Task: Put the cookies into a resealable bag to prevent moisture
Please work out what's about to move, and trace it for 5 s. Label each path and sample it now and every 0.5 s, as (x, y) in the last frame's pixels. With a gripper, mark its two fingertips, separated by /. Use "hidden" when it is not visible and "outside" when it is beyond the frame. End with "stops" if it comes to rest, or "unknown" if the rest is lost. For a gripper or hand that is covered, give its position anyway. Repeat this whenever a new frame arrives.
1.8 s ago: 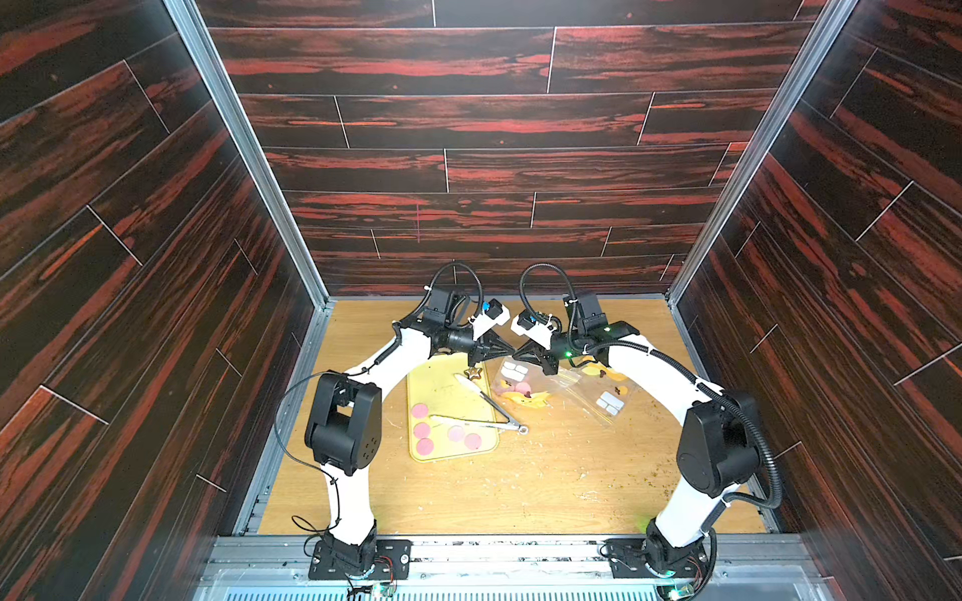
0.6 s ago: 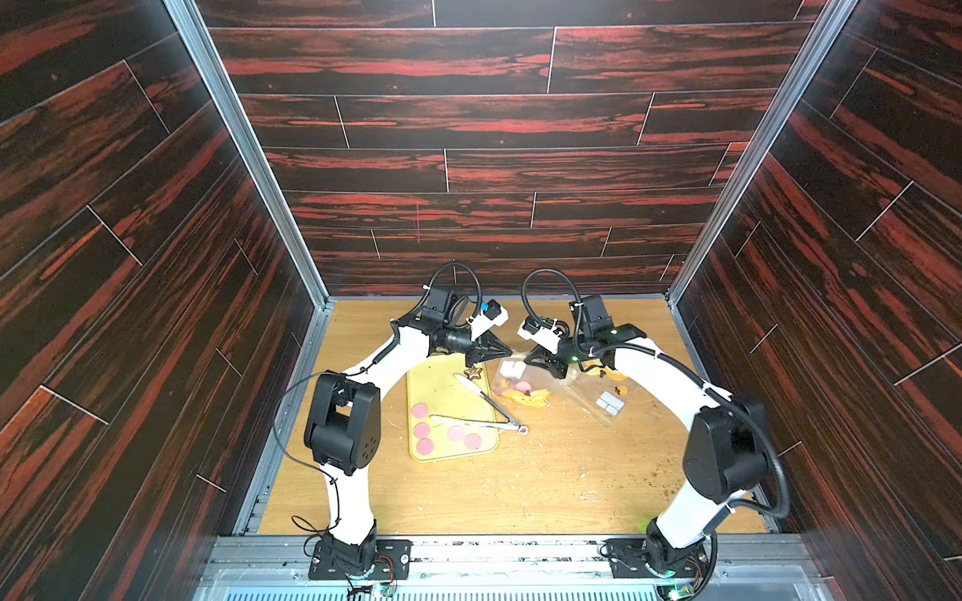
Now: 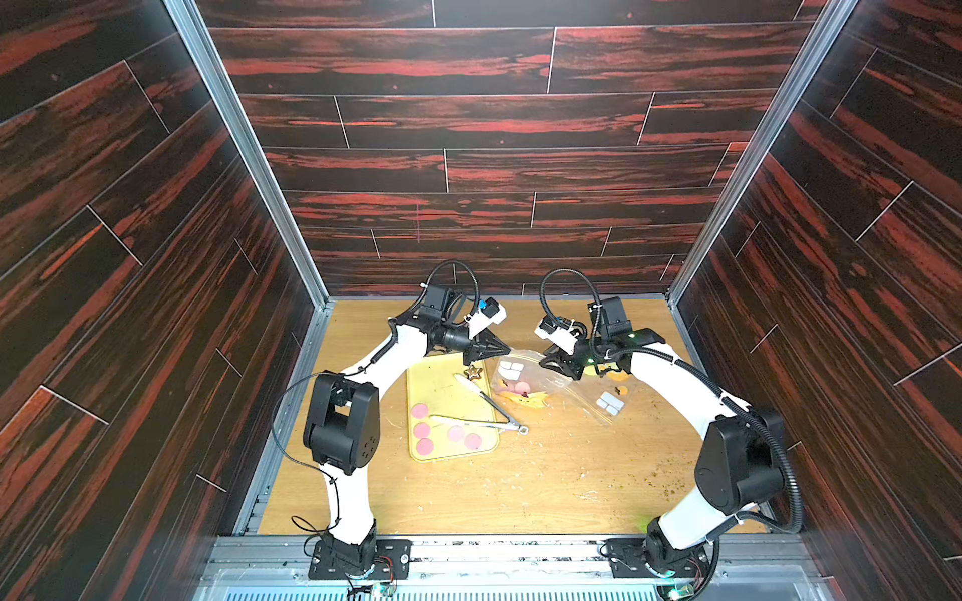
clear resealable bag with yellow print: (523, 380) (525, 379) (526, 377) (526, 359) (514, 344) stops
clear resealable bag with yellow print: (594, 389) (594, 389) (594, 389) (594, 389) (594, 389) (594, 389) (594, 389) (595, 388) (592, 385) (555, 359) (550, 354)
robot's left gripper: (509, 350)/(509, 350) (508, 350)/(508, 350) (508, 349)/(508, 349) (504, 324)/(504, 324) (488, 310)/(491, 311) (464, 307)/(490, 318) (448, 324)/(477, 329) (449, 344)/(476, 346) (452, 348)/(477, 348) (508, 359)/(525, 359) (546, 366)/(555, 366)
robot's right gripper: (540, 364)/(544, 356) (551, 366)/(554, 361) (559, 367)/(563, 361) (573, 358)/(583, 349) (586, 371)/(604, 361) (575, 396)/(596, 385) (576, 408)/(590, 400) (581, 402)/(584, 400) (579, 391)/(579, 391) (560, 361)/(560, 361) (553, 354)/(553, 354)

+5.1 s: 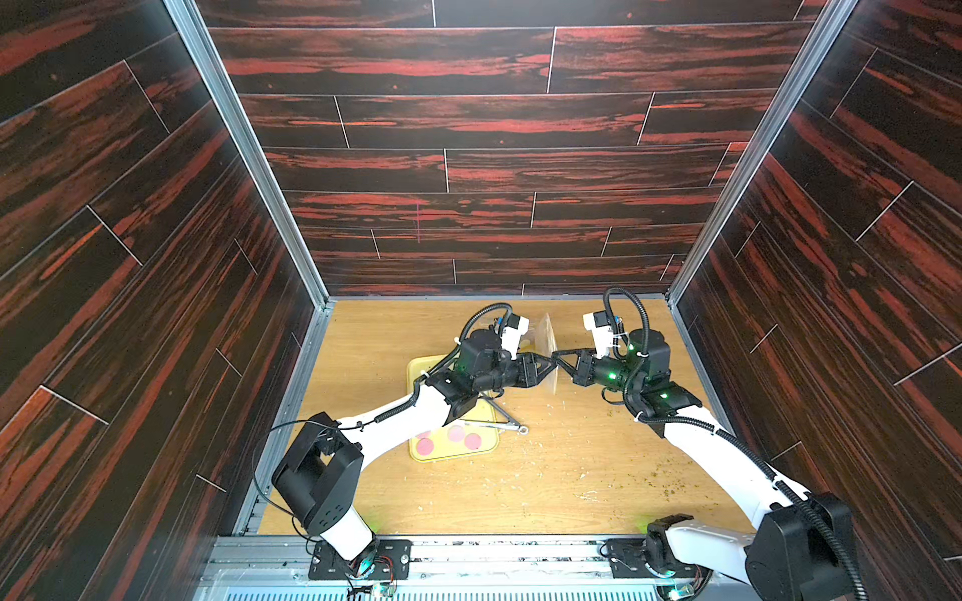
clear resealable bag with yellow print: (549, 353) (547, 353) (546, 354) (538, 349) (545, 346) (533, 349) (496, 363) (454, 378) (412, 394) (415, 399) (418, 405)
robot's left gripper: (548, 363)/(556, 363) (551, 365)/(551, 365) (535, 364)/(535, 364) (513, 352)/(513, 352) (522, 355)/(530, 357) (520, 353)/(520, 353) (490, 359)/(490, 359) (409, 408)/(409, 408) (379, 396)/(379, 396) (377, 421)/(377, 421) (400, 412)/(400, 412)
robot's right gripper: (552, 355)/(552, 355) (551, 356)/(551, 356) (557, 360)/(557, 360) (559, 359)/(559, 359) (540, 353)/(540, 353) (541, 354)/(541, 354) (515, 352)/(515, 352) (453, 389)/(453, 389) (431, 400)/(431, 400) (429, 414)/(429, 414) (441, 417)/(447, 412)

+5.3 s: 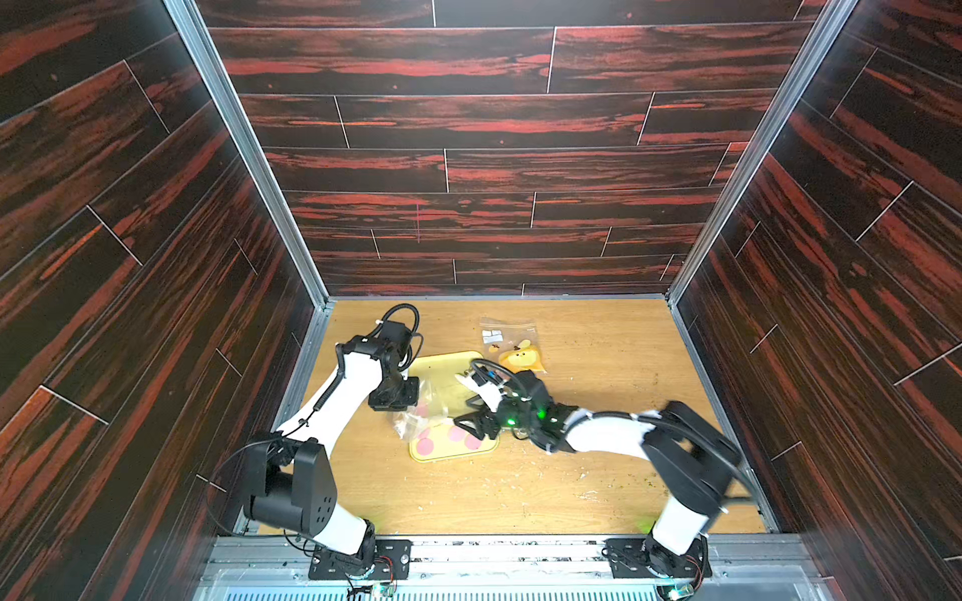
metal tongs with white tips: (481, 412) (481, 412) (479, 412) (479, 412) (482, 410) (505, 397) (508, 382) stops
robot's right gripper: (455, 420)/(466, 404) (493, 442)/(506, 411) (481, 429)/(490, 404) (480, 426)/(487, 404) (487, 424)/(491, 409) (508, 407)/(516, 392) (509, 389)/(516, 374) stops

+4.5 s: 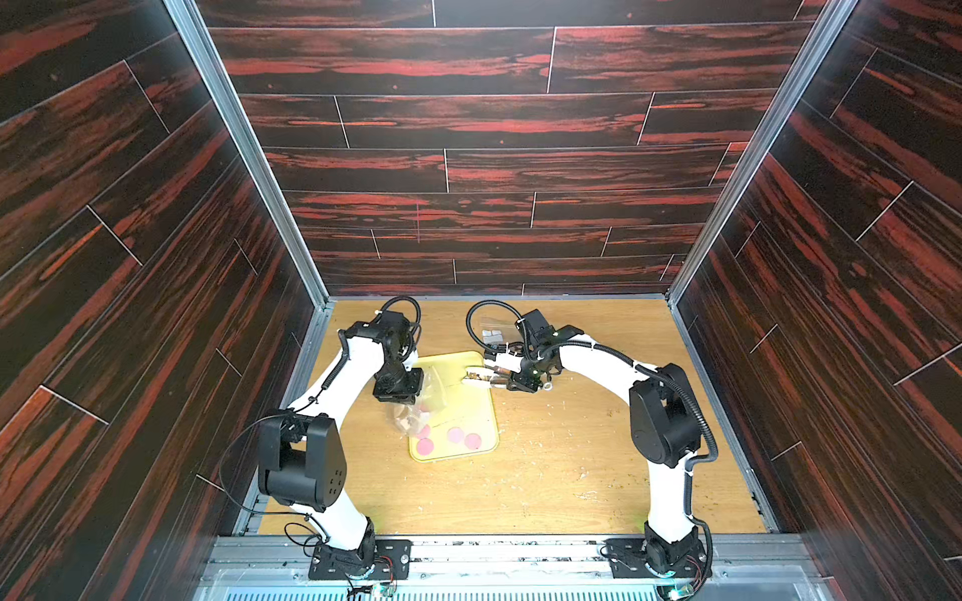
metal tongs with white tips: (505, 377) (506, 377) (486, 383) (475, 387) (487, 404) (500, 427) (497, 431) (497, 430) (508, 397) (478, 381) (486, 384)
brown star cookie: (472, 373) (468, 369) (444, 376) (428, 396) (415, 404) (403, 406) stops
round pink cookie: (455, 433) (455, 433) (455, 433) (455, 433) (455, 433) (455, 433) (455, 433) (458, 428) (464, 389) (433, 374) (416, 395)
robot's right gripper: (509, 388)/(512, 377) (512, 385)/(516, 374) (490, 395)/(492, 383) (483, 400)/(486, 384) (508, 394)/(513, 378) (506, 441)/(509, 424) (501, 443)/(503, 427) (503, 441)/(505, 427) (512, 409)/(516, 396) (485, 392)/(488, 379) (481, 396)/(484, 378)

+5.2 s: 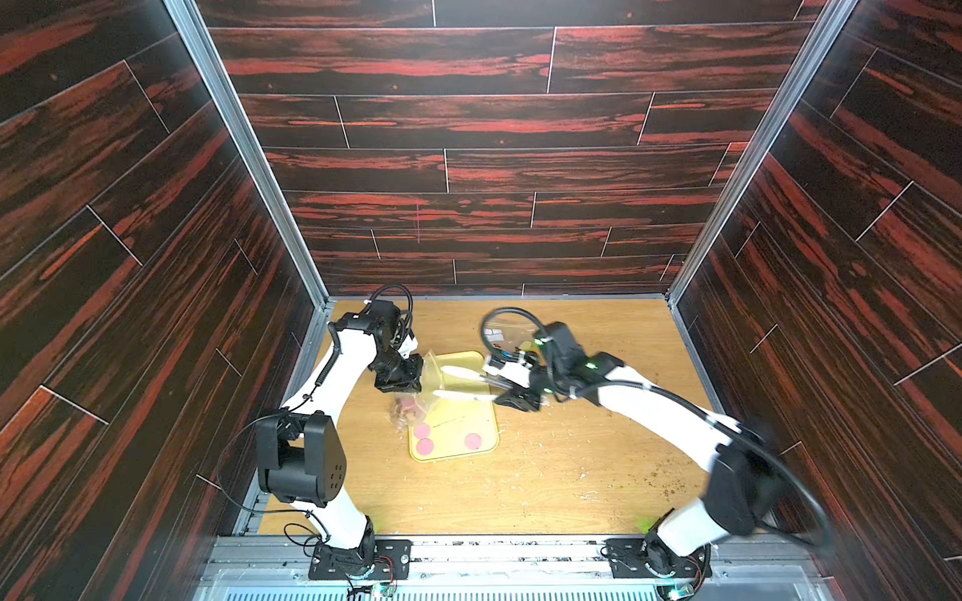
metal tongs with white tips: (490, 386) (511, 419) (517, 434) (508, 423) (507, 425) (502, 426) (503, 422) (504, 409) (483, 386) (482, 389) (495, 403)
round pink cookie: (472, 440) (472, 440) (471, 439) (463, 430) (463, 430) (463, 429) (465, 421) (461, 403) (439, 378) (417, 381) (396, 395)
robot's left gripper: (419, 390)/(419, 390) (419, 390)/(419, 390) (419, 390)/(419, 390) (419, 390)/(419, 390) (419, 391)/(419, 391) (419, 391)/(419, 391) (419, 391)/(419, 391) (419, 391)/(419, 391) (419, 391)/(419, 391) (418, 391)/(418, 391) (400, 388)/(400, 388)
robot's right gripper: (495, 401)/(499, 383) (524, 442)/(528, 424) (524, 445)/(527, 427) (513, 429)/(517, 412) (511, 436)/(514, 419) (506, 438)/(509, 421) (509, 434)/(512, 421) (510, 416)/(513, 401) (485, 390)/(489, 376) (478, 395)/(482, 375) (503, 412)/(507, 394)

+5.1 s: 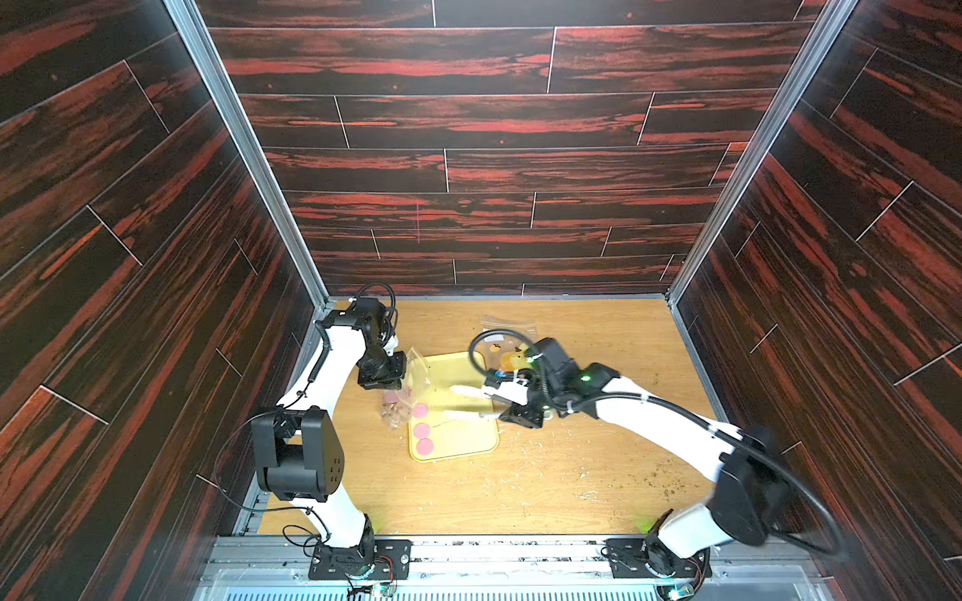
metal tongs with white tips: (498, 406) (476, 405) (459, 404) (460, 404) (468, 403) (492, 397) (487, 396) (483, 395) (480, 418) (471, 422) (461, 421)
round pink cookie: (419, 409) (419, 409) (420, 408) (422, 407) (430, 403) (448, 391) (427, 396) (406, 400) stops
robot's right gripper: (500, 419)/(505, 400) (471, 412)/(475, 396) (462, 415)/(464, 400) (467, 416)/(469, 403) (476, 418)/(477, 405) (500, 402)/(504, 388) (471, 386)/(474, 370) (495, 408)/(499, 390) (490, 434)/(492, 418) (476, 430)/(476, 413) (468, 429)/(468, 412)

